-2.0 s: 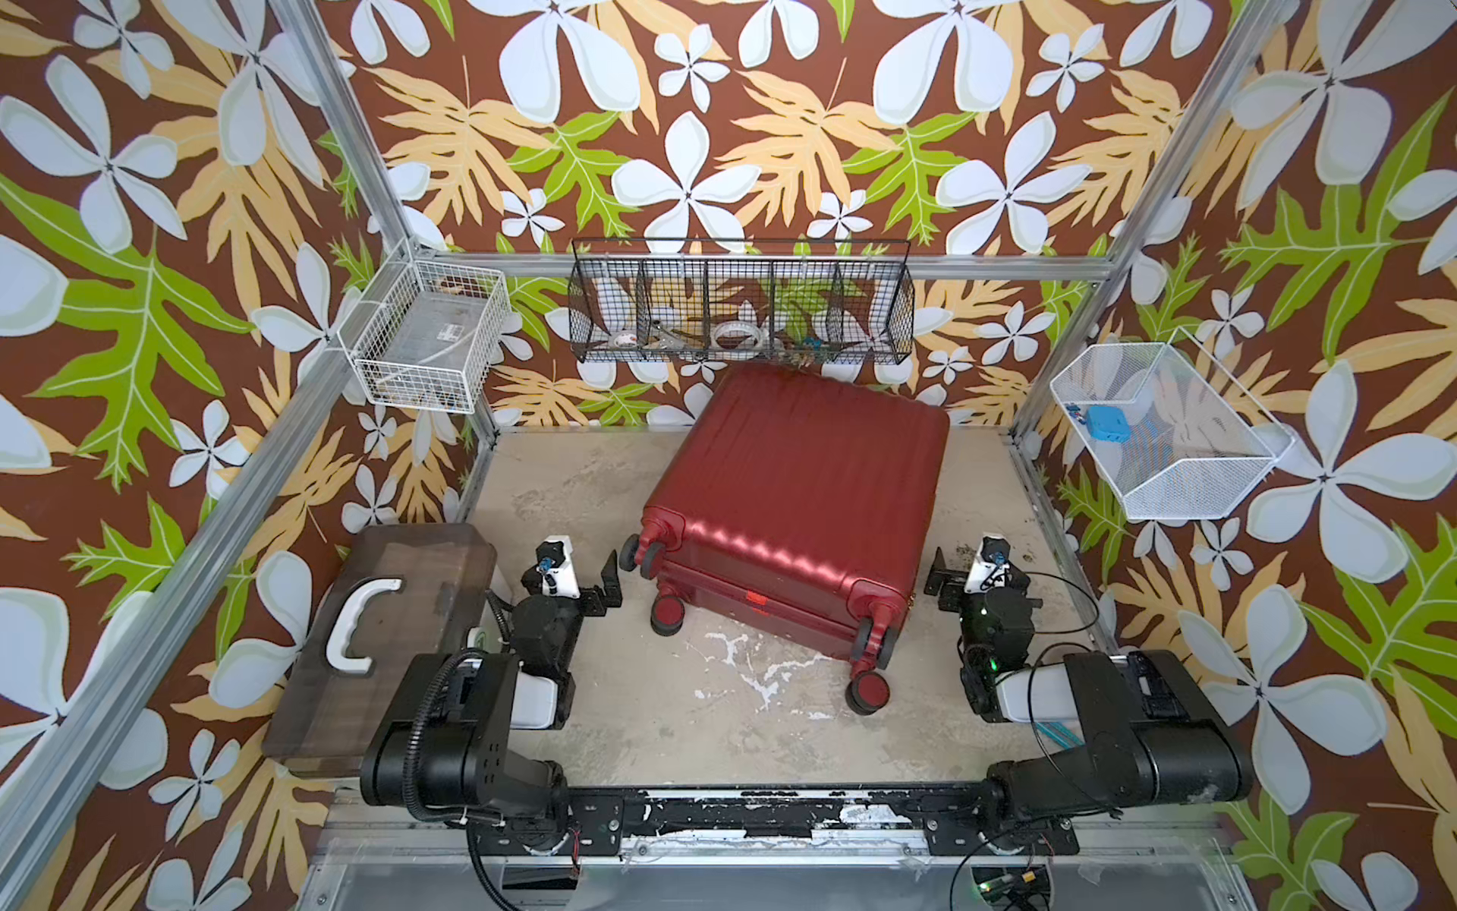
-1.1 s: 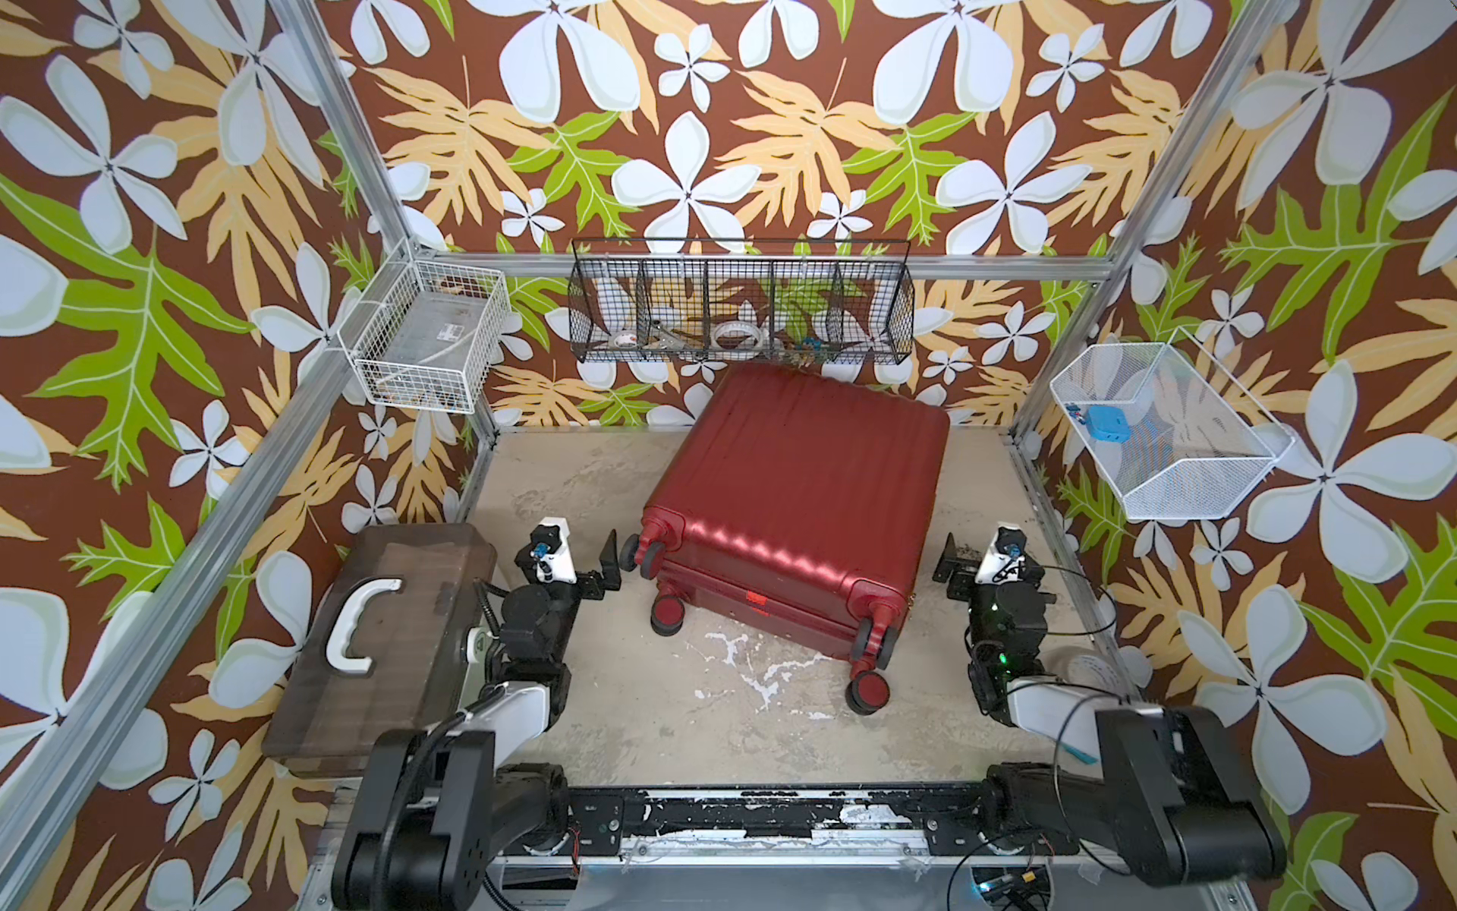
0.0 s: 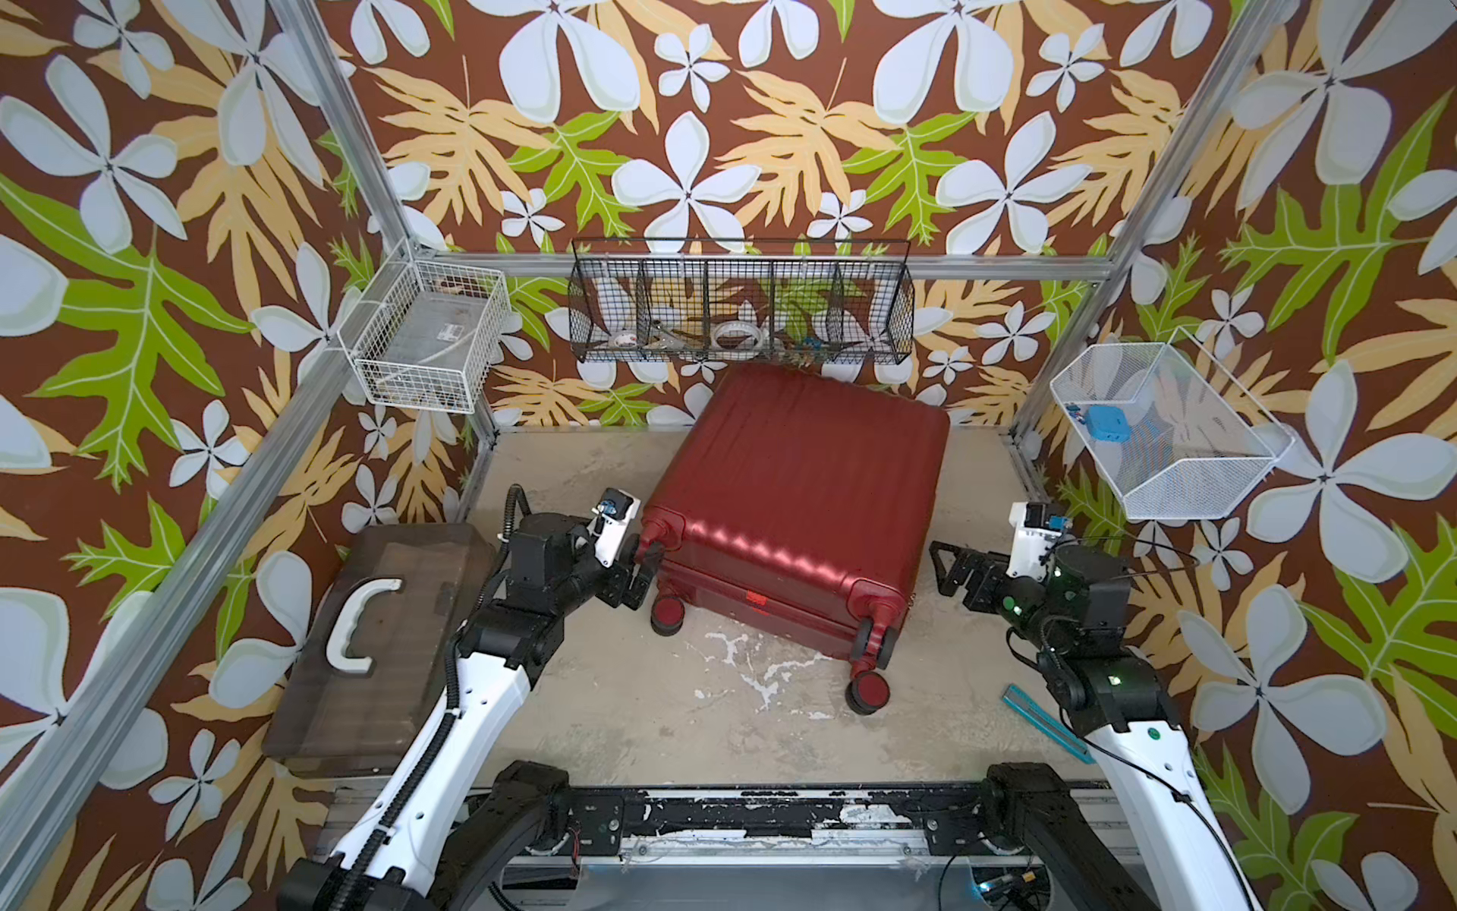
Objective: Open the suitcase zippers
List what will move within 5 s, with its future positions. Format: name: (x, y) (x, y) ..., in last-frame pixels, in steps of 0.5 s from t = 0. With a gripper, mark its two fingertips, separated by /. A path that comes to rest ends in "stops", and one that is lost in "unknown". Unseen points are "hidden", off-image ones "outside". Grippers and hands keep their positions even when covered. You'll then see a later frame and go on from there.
red hard-shell suitcase: (795, 501) (781, 499) (774, 494) (769, 490) (765, 485) stops
robot's left gripper: (608, 526)/(661, 558) (572, 510)/(632, 530) (561, 480)/(621, 495) (560, 440)/(617, 451) (594, 500)/(651, 528) (633, 567)/(673, 615) (636, 587)/(673, 629) (668, 538)/(702, 574) (647, 520)/(694, 564) (614, 564)/(656, 591) (731, 655)/(757, 698)
robot's right gripper: (932, 545)/(985, 555) (903, 565)/(945, 564) (858, 607)/(893, 595) (805, 637)/(834, 616) (743, 605)/(769, 590) (744, 575)/(771, 562) (785, 641)/(806, 629) (781, 629)/(800, 619) (783, 606)/(802, 594) (886, 482)/(925, 487) (881, 520)/(914, 524)

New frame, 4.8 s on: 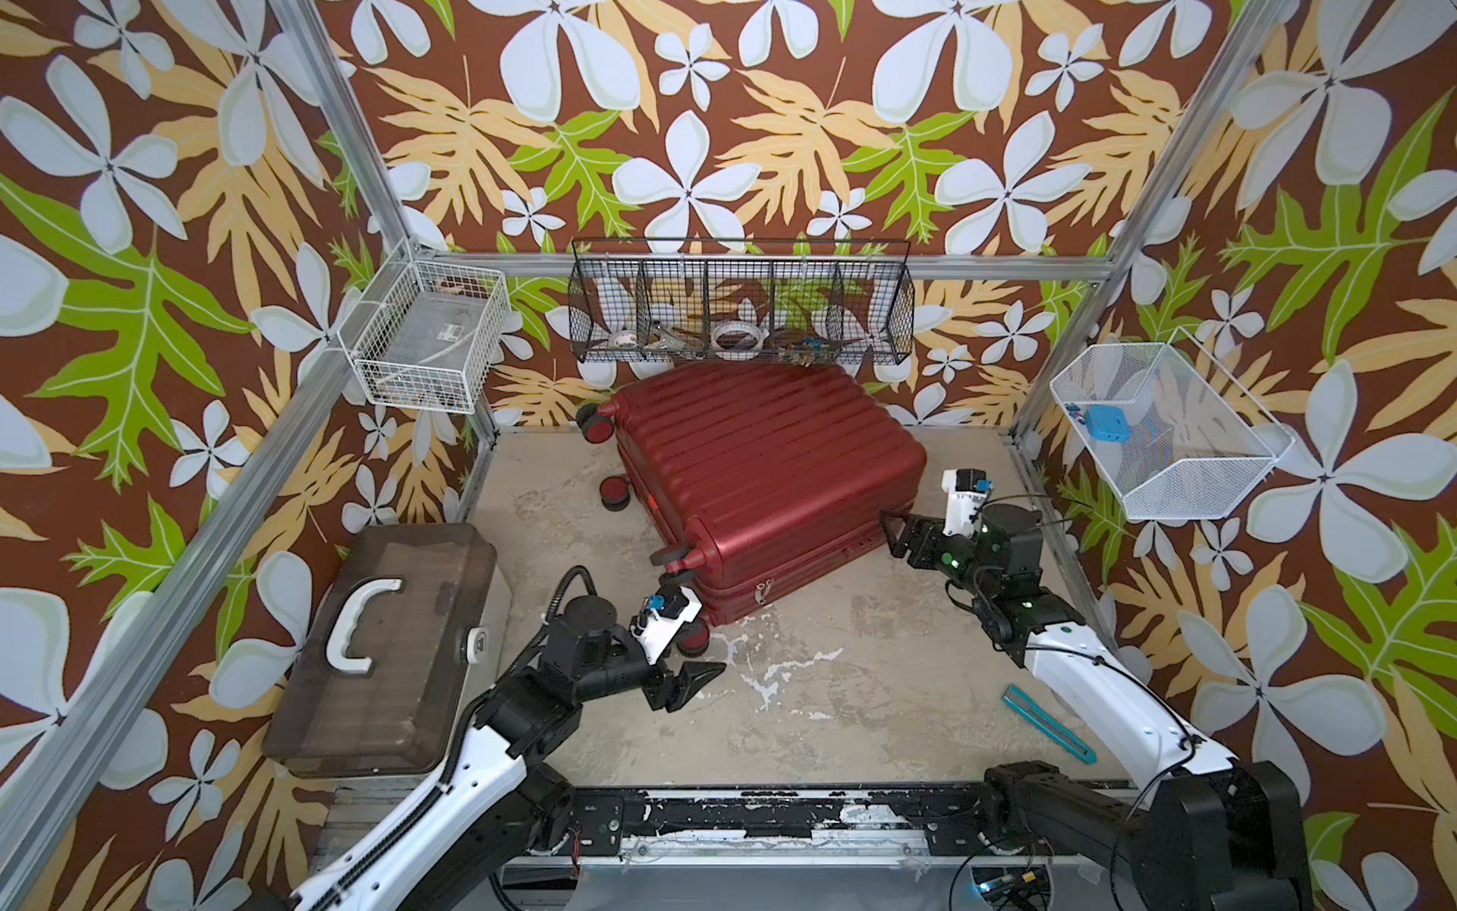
red hard-shell suitcase: (760, 478) (760, 478) (760, 478) (756, 473) (775, 467) (802, 463) stops
robot's left gripper: (700, 629)/(724, 667) (749, 647)/(781, 686) (699, 601)/(741, 627) (639, 544)/(682, 554) (644, 527)/(681, 538) (669, 499)/(705, 513) (673, 570)/(707, 591) (723, 565)/(756, 591) (729, 565)/(762, 585) (736, 563)/(761, 577) (743, 552)/(760, 563)
robot's right gripper: (880, 514)/(913, 519) (853, 543)/(881, 541) (901, 470)/(943, 487) (856, 444)/(885, 446) (861, 476)/(899, 477) (861, 537)/(894, 529) (829, 504)/(858, 498) (816, 461)/(844, 460) (830, 466)/(857, 464) stops

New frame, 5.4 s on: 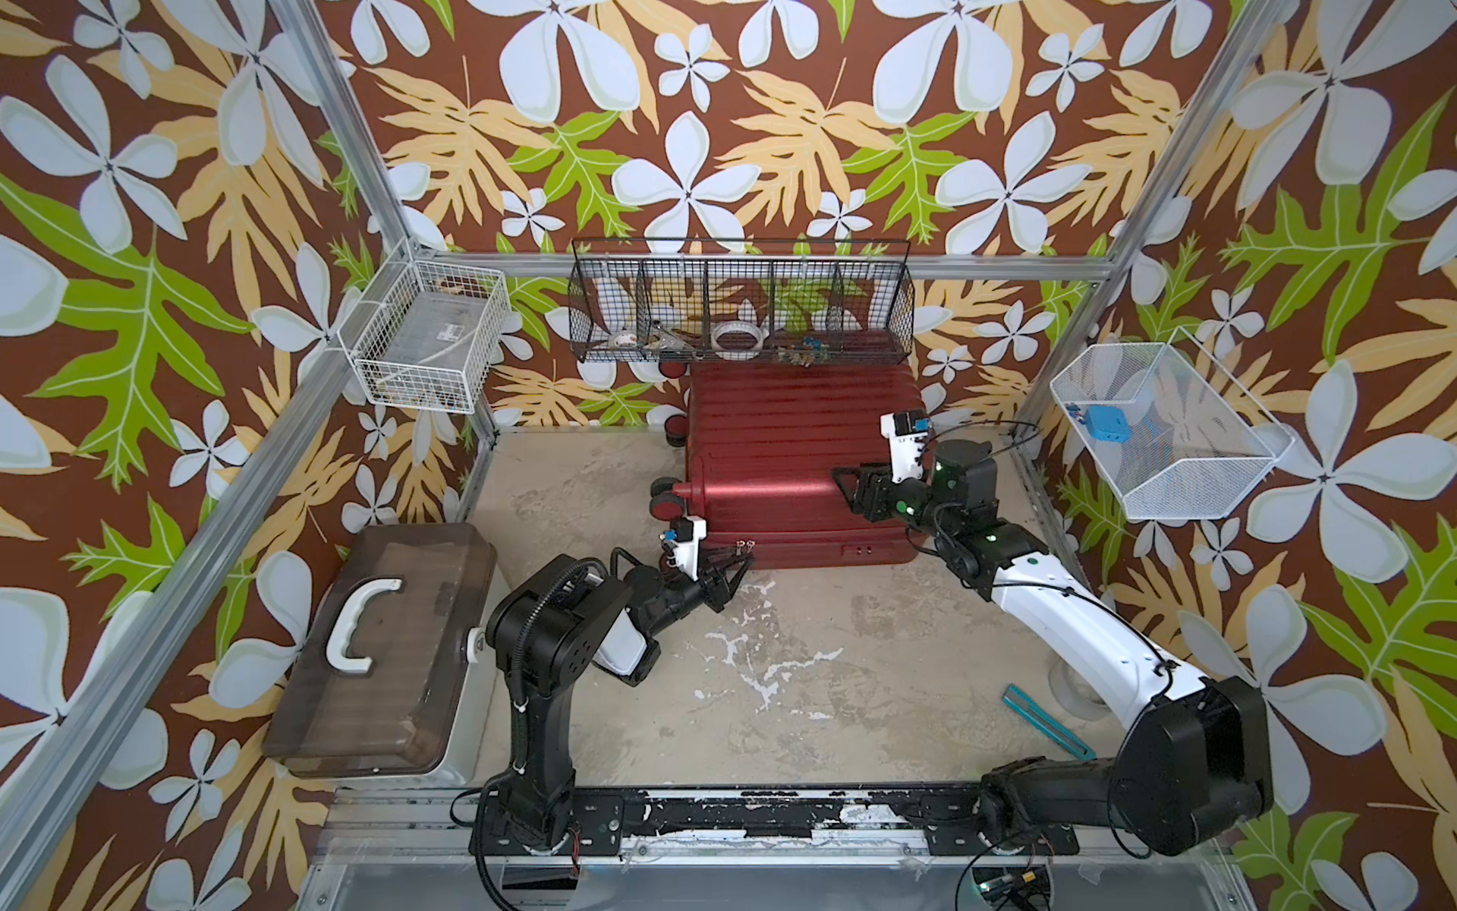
robot's left gripper: (739, 549)/(751, 556) (737, 551)/(746, 556) (740, 550)/(747, 555) (737, 553)/(739, 553) (706, 542)/(708, 542) (690, 527)/(692, 528) (679, 526)/(680, 527) (689, 518)/(691, 519) (681, 519)/(683, 519) (668, 518)/(669, 519) (648, 526)/(651, 526)

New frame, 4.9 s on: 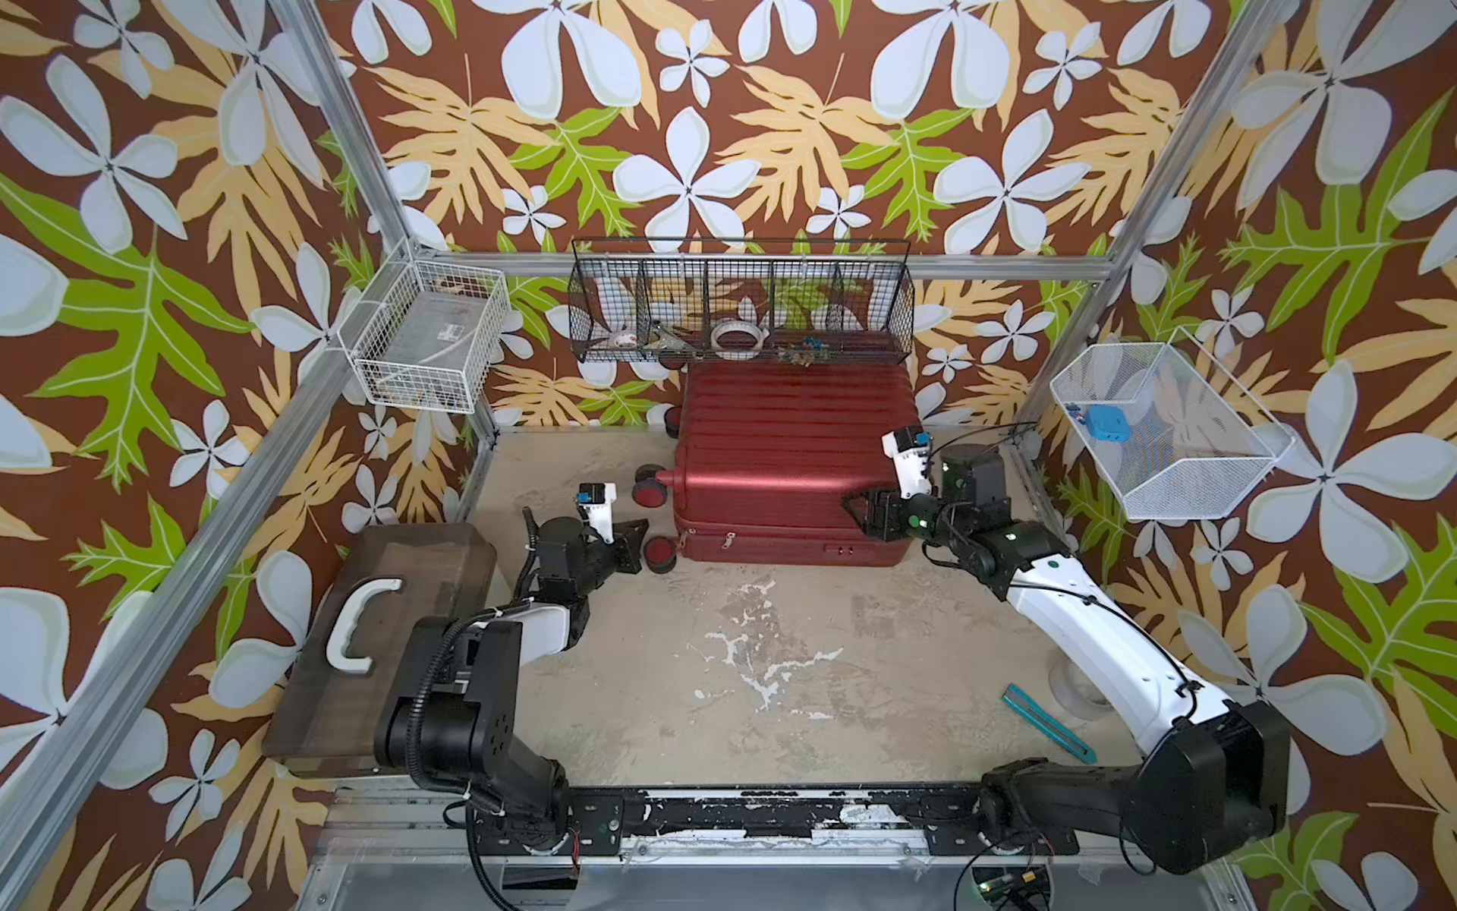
robot's left gripper: (647, 523)/(648, 523) (671, 555)/(693, 564) (688, 539)/(700, 549) (695, 544)/(705, 551) (705, 548)/(712, 553) (708, 548)/(709, 549) (689, 547)/(690, 548) (682, 542)/(683, 543) stops
robot's right gripper: (842, 500)/(868, 496) (841, 503)/(867, 498) (840, 504)/(867, 499) (839, 502)/(866, 496) (839, 501)/(866, 496) (840, 501)/(866, 496) (819, 499)/(846, 491) (719, 484)/(748, 473) (626, 435)/(655, 427) (689, 437)/(719, 436) (723, 502)/(756, 495)

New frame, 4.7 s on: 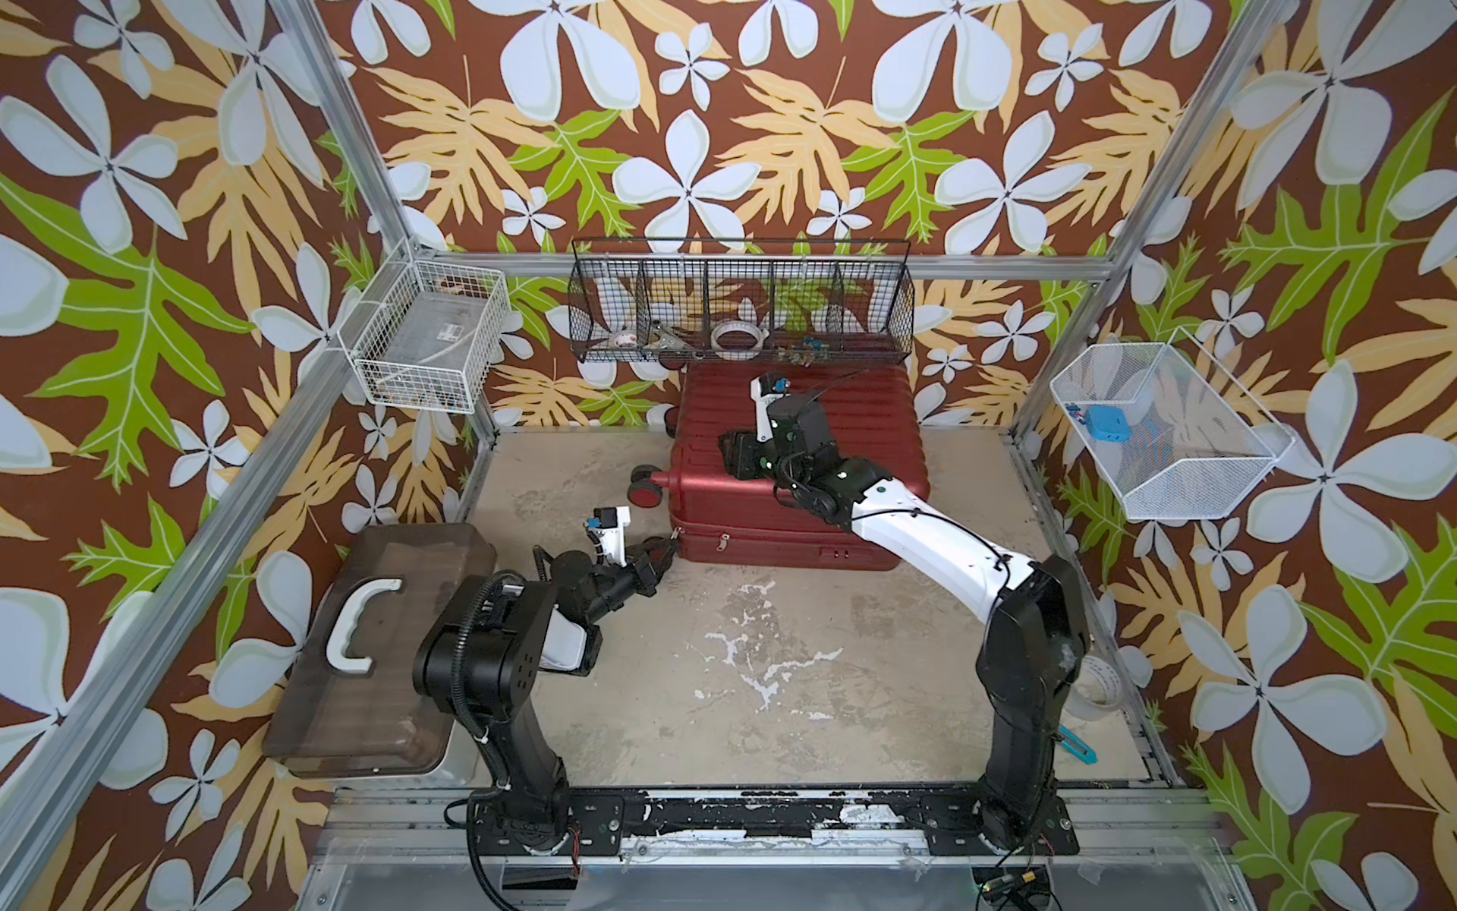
red hard-shell suitcase: (792, 462) (806, 465) (823, 467) (807, 464) (791, 461) (800, 465) (822, 472) (839, 481) stops
robot's left gripper: (673, 542)/(674, 542) (692, 550)/(694, 550) (729, 572)/(730, 572) (686, 558)/(688, 559) (659, 539)/(661, 539) (652, 526)/(654, 526) (729, 570)/(731, 570) (776, 607)/(777, 609) (772, 609)/(773, 611) (740, 579)/(741, 581) (723, 562)/(725, 563)
robot's right gripper: (716, 447)/(748, 446) (752, 550)/(785, 543) (775, 548)/(809, 543) (794, 521)/(822, 522) (834, 509)/(861, 514) (863, 504)/(891, 511) (839, 510)/(870, 510) (725, 499)/(744, 495) (743, 502)/(745, 502) (765, 503)/(766, 503) (767, 492)/(769, 492)

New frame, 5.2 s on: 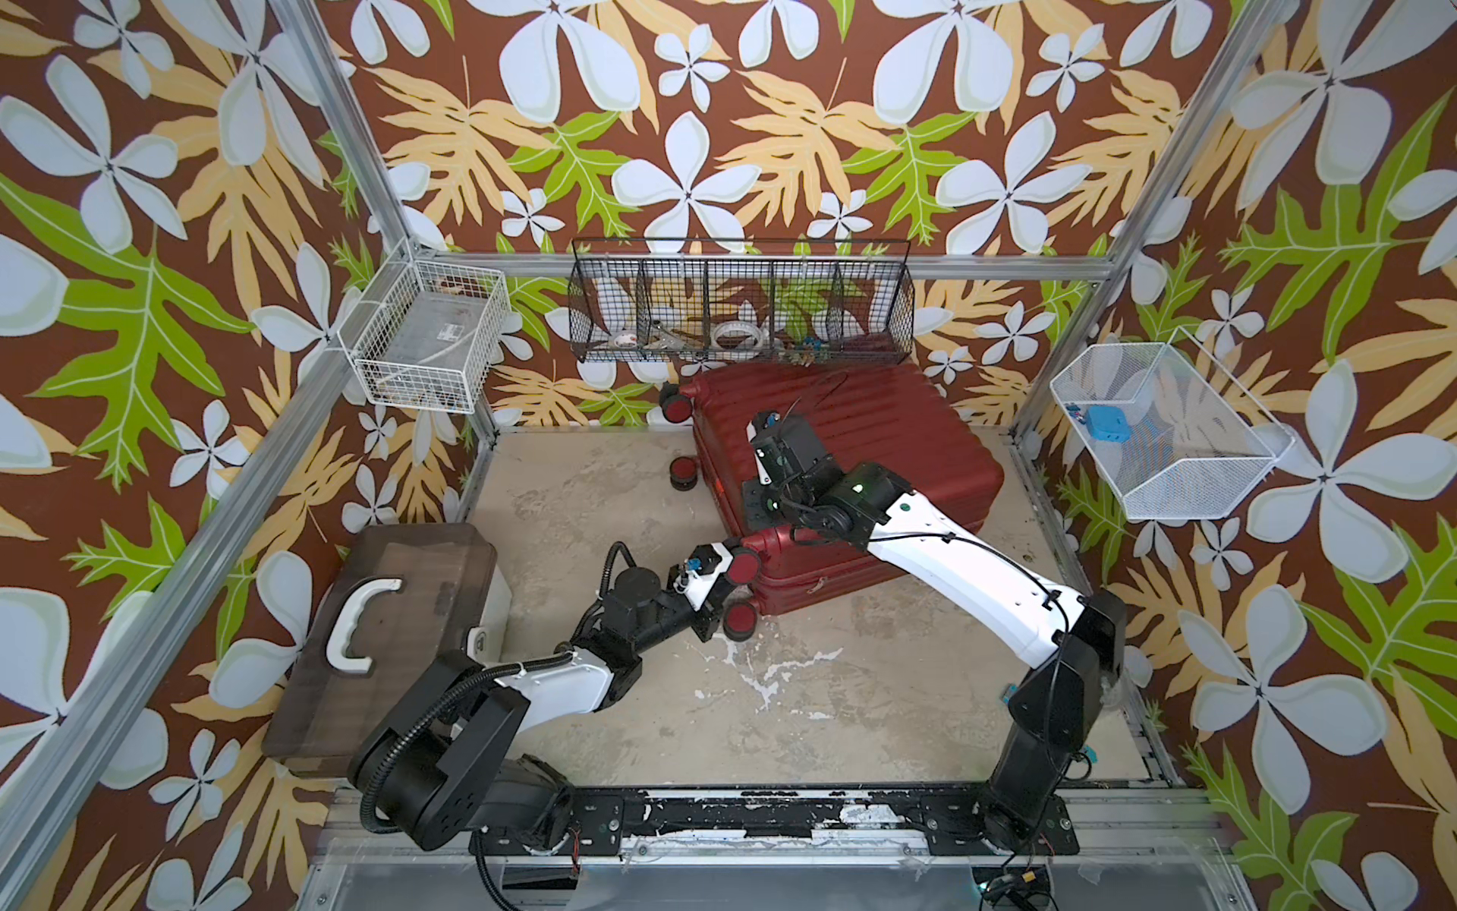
red hard-shell suitcase: (838, 474) (842, 478) (845, 481) (847, 483) (849, 483) (856, 481) (865, 482) (872, 484) (879, 485) stops
robot's left gripper: (742, 577)/(743, 579) (762, 595)/(763, 597) (758, 595)/(760, 596) (717, 543)/(718, 544) (691, 489)/(693, 490) (675, 465)/(676, 466) (672, 437)/(673, 438) (683, 475)/(699, 503) (702, 476)/(718, 509) (725, 485)/(732, 500) (728, 492)/(729, 494)
robot's right gripper: (749, 496)/(751, 496) (748, 533)/(749, 532) (760, 552)/(761, 551) (761, 555)/(762, 555) (785, 556)/(787, 555) (807, 559)/(808, 558) (846, 578)/(848, 577) (870, 589)/(872, 589) stops

